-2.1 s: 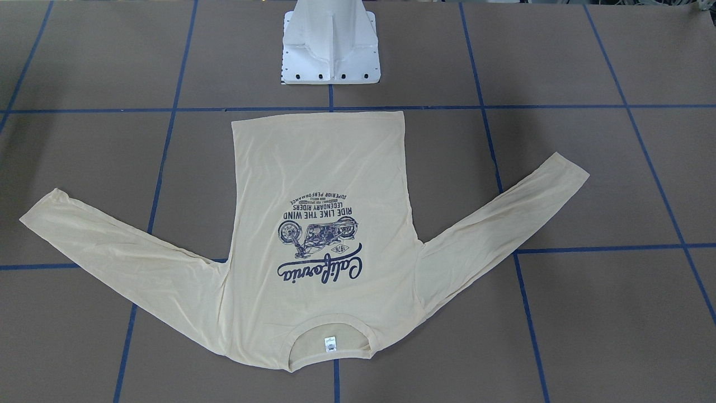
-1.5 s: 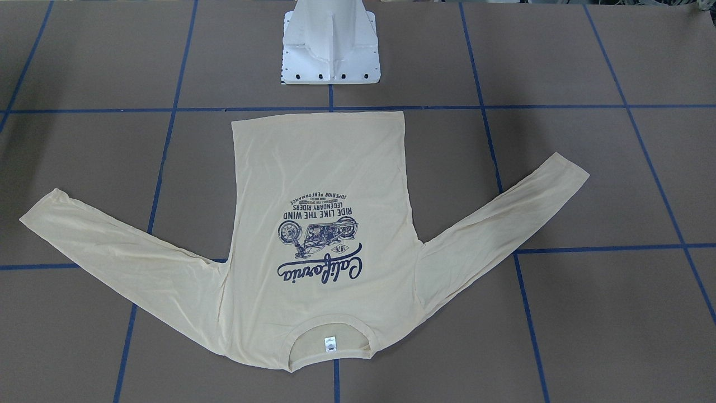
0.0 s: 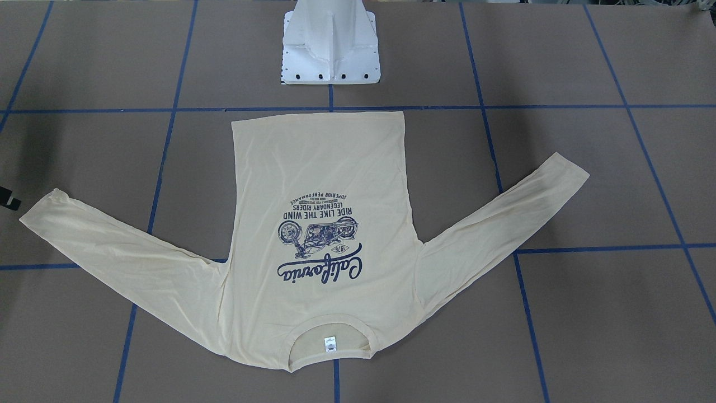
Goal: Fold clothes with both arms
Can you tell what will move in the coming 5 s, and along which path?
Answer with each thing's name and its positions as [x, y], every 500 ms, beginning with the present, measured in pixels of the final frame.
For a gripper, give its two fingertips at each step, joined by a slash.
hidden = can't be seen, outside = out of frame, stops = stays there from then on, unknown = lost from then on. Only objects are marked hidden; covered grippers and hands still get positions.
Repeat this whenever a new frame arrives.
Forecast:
cream long-sleeve shirt: [313, 243] [313, 243] [313, 243] [313, 243] [313, 243] [313, 243] [315, 243] [326, 243] [337, 243] [347, 243] [350, 243]
robot's right gripper: [18, 206]/outside [47, 211]/[16, 203] [50, 215]/[19, 207] [48, 217]/[19, 209] [42, 216]/[31, 213] [39, 212]/[39, 212] [64, 212]/[63, 212] [156, 237]/[155, 237] [260, 232]/[259, 232] [369, 231]/[368, 231] [417, 223]/[416, 223]

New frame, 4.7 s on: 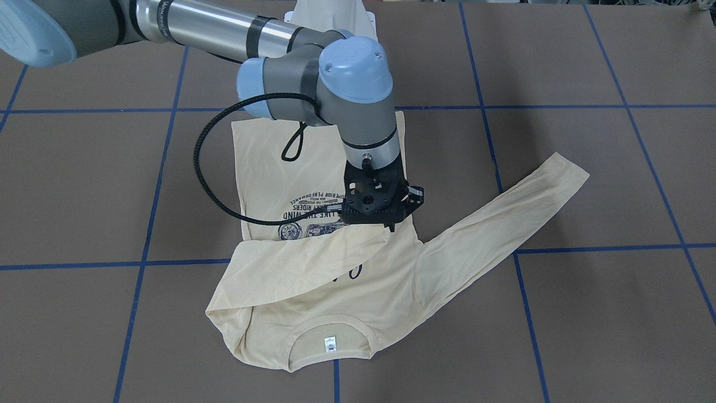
robot's left gripper: outside outside outside outside/[684, 166] [641, 171]/[609, 157] [611, 163]/[584, 153] [599, 167]/[576, 159] [595, 176]/[573, 169] [592, 181]/[572, 175] [592, 180]/[574, 174] [582, 176]/[581, 176]
robot's right gripper: [390, 228]/[389, 228] [425, 220]/[423, 220] [450, 218]/[419, 221] [439, 203]/[394, 206] [352, 193]/[310, 193] [298, 185]/[258, 184] [260, 176]/[221, 174] stops

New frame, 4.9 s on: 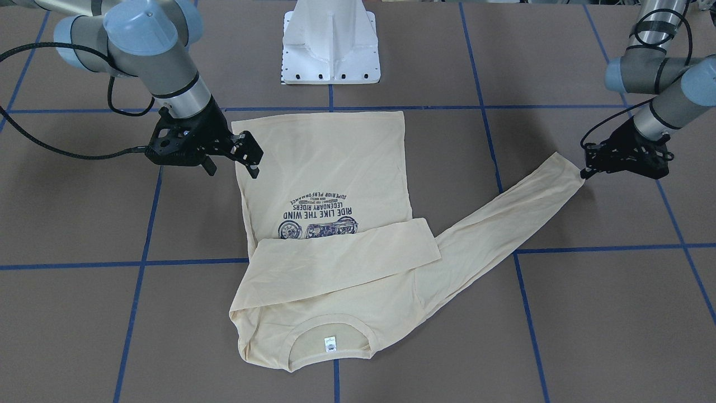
cream long-sleeve shirt: [351, 242] [345, 242] [339, 243] [335, 243] [331, 243] stops
robot's left gripper: [583, 177]/[581, 177] [561, 170]/[561, 170] [461, 189]/[461, 189] [345, 216]/[345, 216] [270, 238]/[270, 238] [241, 249]/[241, 249] [243, 252]/[227, 255] [268, 227]/[218, 230] [324, 195]/[280, 193] [349, 175]/[308, 168] [354, 173]/[313, 167]
robot's right gripper: [255, 176]/[216, 174] [229, 172]/[190, 170] [156, 186]/[113, 184] [94, 206]/[47, 204] [75, 217]/[26, 215] [74, 221]/[25, 218] [74, 221]/[26, 219] [110, 213]/[69, 208] [185, 188]/[159, 178] [239, 146]/[219, 133] [248, 129]/[230, 118]

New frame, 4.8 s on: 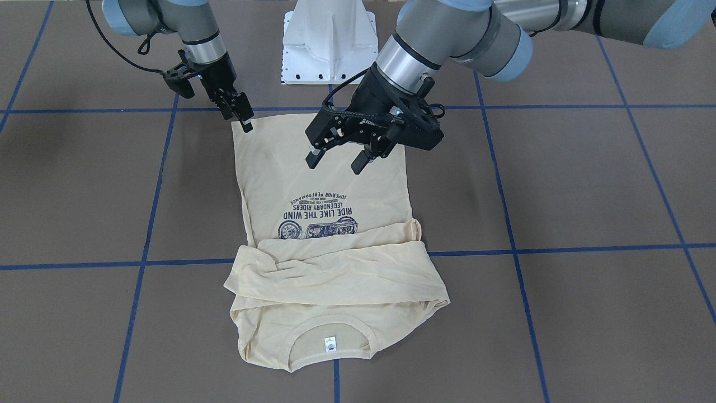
cream long-sleeve shirt: [329, 243] [329, 243] [329, 243] [328, 242] [327, 239] [326, 237] [325, 235] [323, 233] stops
robot's left gripper: [352, 172]/[311, 165] [355, 172]/[313, 166] [358, 171]/[317, 166] [367, 171]/[326, 166] [372, 172]/[333, 168] [387, 152]/[352, 149] [409, 121]/[380, 124] [408, 105]/[384, 111] [402, 99]/[381, 105] [395, 96]/[377, 101] [395, 98]/[377, 104]
robot's right gripper: [248, 132]/[230, 120] [245, 130]/[228, 118] [244, 131]/[227, 120] [244, 131]/[231, 122] [237, 127]/[237, 127] [232, 115]/[232, 115] [224, 95]/[224, 95] [226, 91]/[226, 91] [224, 94]/[224, 94] stops

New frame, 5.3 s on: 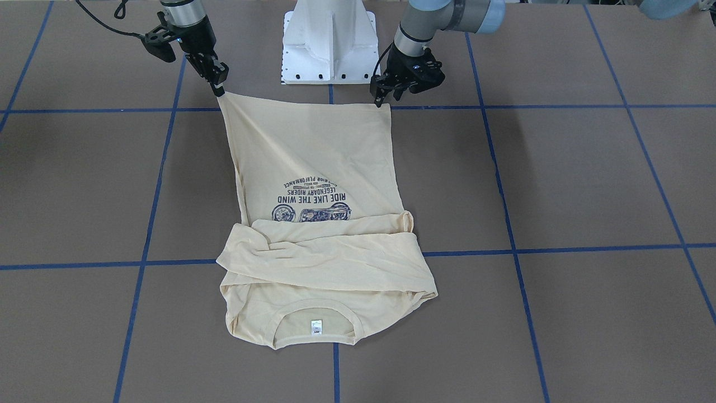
cream long-sleeve shirt: [320, 228] [320, 228] [320, 228] [320, 227] [320, 220] [320, 213] [322, 209] [323, 204] [323, 212] [323, 227] [325, 233]
robot's left gripper: [395, 102]/[377, 108] [393, 105]/[377, 111] [389, 108]/[379, 112] [385, 110]/[384, 110] [384, 86]/[384, 86] [389, 66]/[389, 66] [395, 54]/[395, 54] [397, 77]/[397, 77] [406, 115]/[406, 115] [417, 145]/[417, 145] [425, 200]/[425, 200]
robot's right gripper: [220, 96]/[220, 96] [220, 97]/[220, 97] [220, 97]/[220, 97] [220, 97]/[220, 97] [223, 93]/[223, 93] [232, 73]/[232, 72] [236, 59]/[236, 59] [232, 92]/[232, 92] [205, 147]/[205, 147] [190, 197]/[190, 197] [211, 244]/[211, 244]

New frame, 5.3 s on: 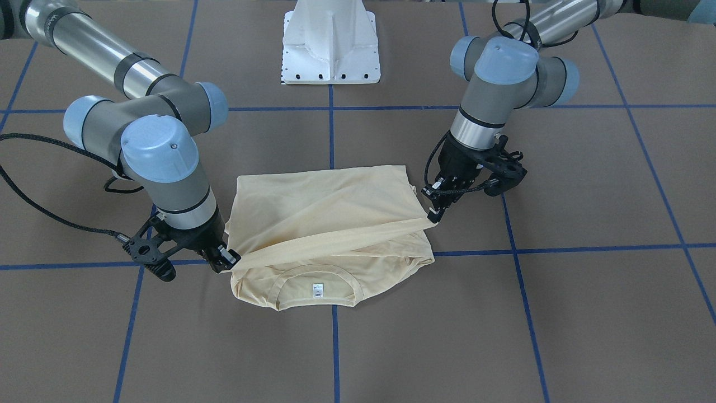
cream long-sleeve shirt: [327, 235] [327, 236] [327, 236] [326, 237] [324, 237] [324, 237] [324, 237] [324, 237] [324, 237] [324, 237] [294, 196]
robot's left gripper: [433, 220]/[433, 220] [432, 239]/[432, 240] [436, 249]/[436, 249] [443, 252]/[436, 256] [442, 250]/[432, 255] [438, 240]/[428, 244] [442, 240]/[432, 244] [448, 243]/[438, 246] [455, 245]/[445, 249] [458, 245]/[449, 250] [446, 231]/[437, 234]
robot's right gripper: [219, 267]/[219, 267] [220, 275]/[220, 274] [218, 278]/[218, 278] [230, 288]/[221, 282] [235, 296]/[212, 281] [216, 263]/[192, 249] [246, 206]/[225, 194] [250, 193]/[233, 181] [248, 191]/[236, 183] [243, 184]/[243, 183] [229, 129]/[228, 128]

